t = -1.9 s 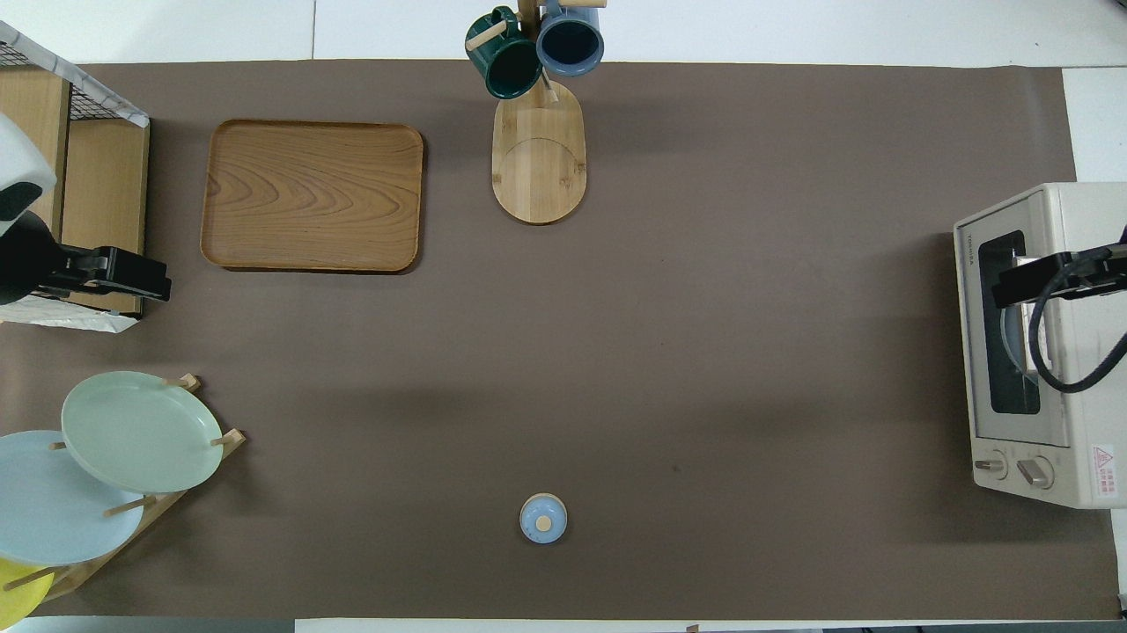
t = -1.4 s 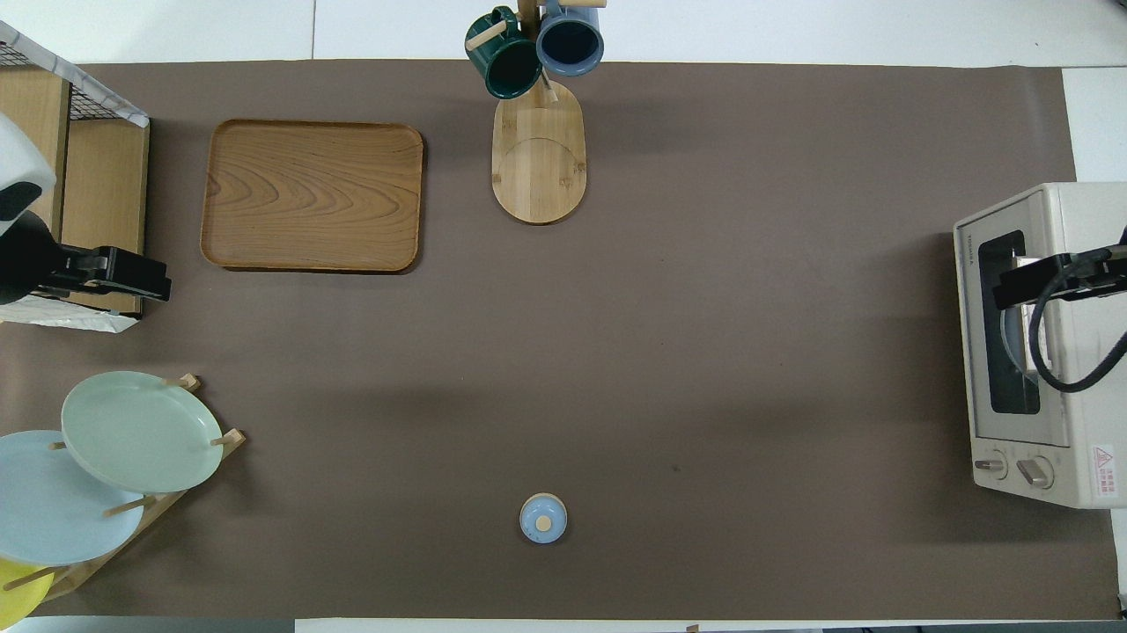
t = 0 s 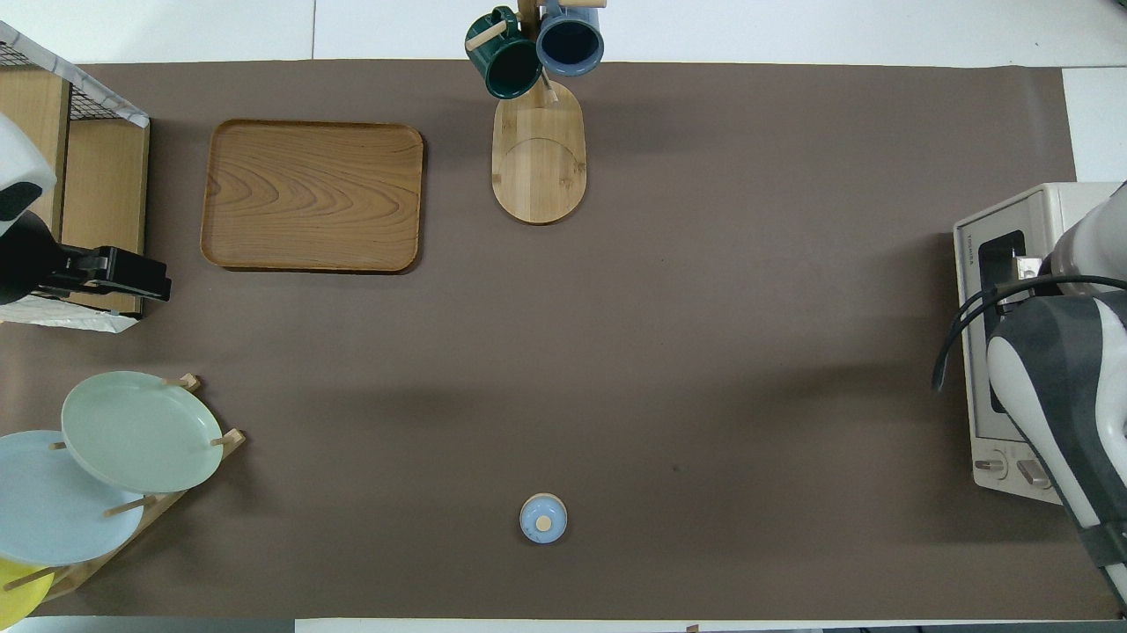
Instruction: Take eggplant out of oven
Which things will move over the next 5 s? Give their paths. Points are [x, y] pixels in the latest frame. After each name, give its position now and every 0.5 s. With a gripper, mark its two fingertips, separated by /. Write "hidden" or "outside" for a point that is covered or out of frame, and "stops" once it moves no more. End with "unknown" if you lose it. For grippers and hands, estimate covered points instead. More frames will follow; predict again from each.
light blue plate: hidden hidden hidden hidden [1039, 329] hidden hidden hidden hidden hidden [839, 325]
oven door with glass window: [1012, 322] [1011, 322] [983, 322] [931, 327] [916, 329] stops
robot's right gripper: [1039, 307]/[1038, 307] [1036, 314]/[1035, 314] [977, 315]/[976, 315] [872, 321]/[871, 321] [844, 326]/[844, 326] [840, 325]/[837, 325] [928, 326]/[890, 328] [929, 326]/[895, 331] [939, 326]/[906, 332] [911, 332]/[909, 332] [741, 336]/[739, 336]

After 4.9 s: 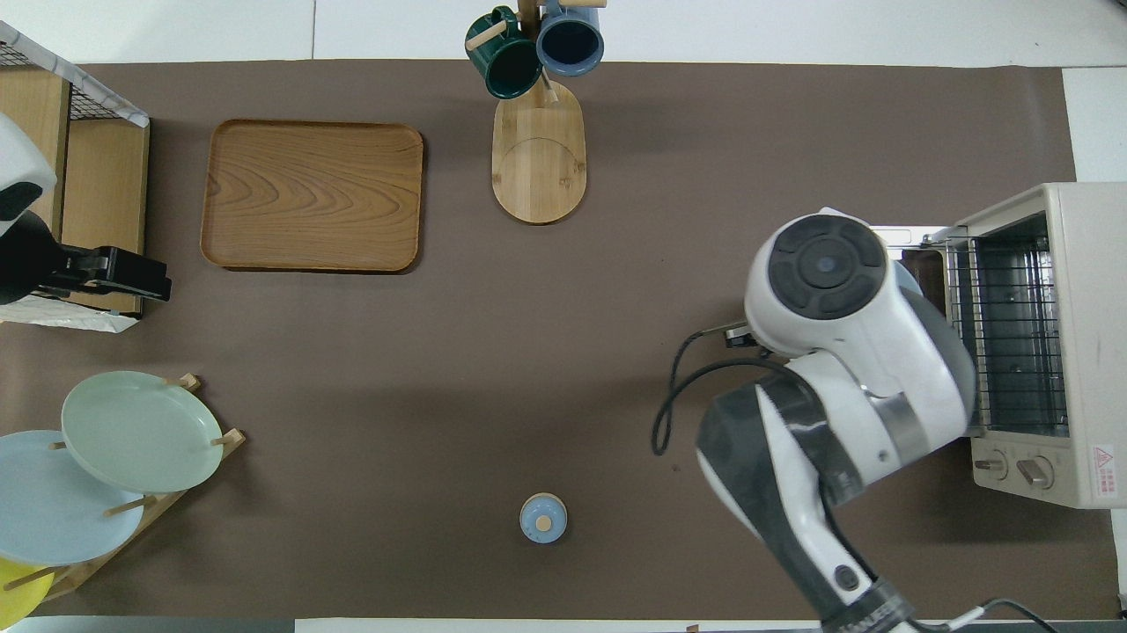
dark purple eggplant: hidden [636, 324] [569, 355] [557, 358] [562, 353] [562, 353] [562, 353] [562, 353] [563, 353] [563, 352] [447, 292]
light blue plate: [870, 322] [636, 343] [549, 371] stops
oven door with glass window: [912, 331] [912, 331] [912, 331] [912, 331] [912, 331] [912, 331] [912, 331] [912, 331] [938, 326] [967, 322] [998, 322]
robot's left gripper: [158, 287]/[63, 285] [148, 286]/[53, 285] [147, 286]/[52, 285] [147, 286]/[52, 285] [161, 281]/[66, 293] [373, 271]/[303, 316] [520, 278]/[471, 326] [570, 315]/[527, 360] [566, 329]/[532, 364] [560, 335]/[543, 353] [454, 267]/[430, 280]
robot's right gripper: [772, 334]/[771, 334] [564, 344]/[563, 344] [489, 366]/[487, 366] [485, 348]/[464, 344] [679, 296]/[679, 296] [798, 326]/[797, 326] [827, 329]/[826, 329] [834, 333]/[833, 333] [854, 326]/[854, 326] [942, 315]/[941, 315] [1007, 314]/[1006, 314]

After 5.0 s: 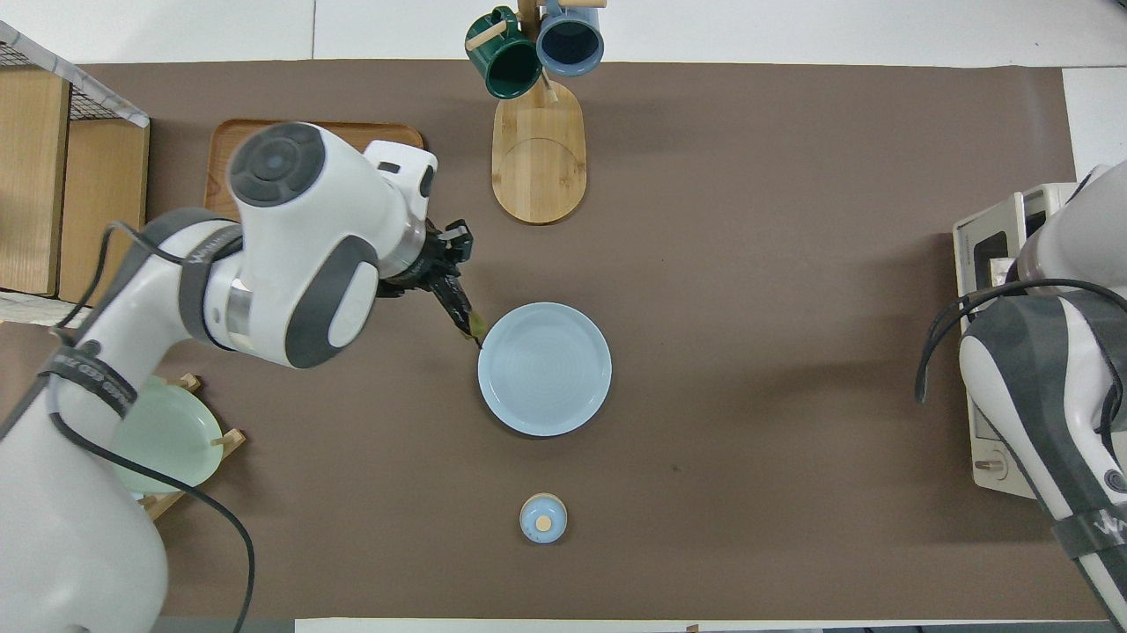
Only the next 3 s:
dark purple eggplant: [447, 292] [317, 228] [306, 200] stops
robot's left gripper: [454, 267]/[430, 280] [322, 222]/[297, 227] [316, 194]/[293, 194] [325, 192]/[281, 193] [243, 170]/[169, 175] [145, 225]/[50, 235] [155, 316]/[61, 325]
robot's right gripper: [1007, 314]/[1006, 314] [1030, 332]/[1029, 332] [1025, 325]/[976, 329] [1064, 300]/[970, 311] [1058, 286]/[963, 298] [1066, 288]/[970, 300] [1079, 289]/[983, 296]

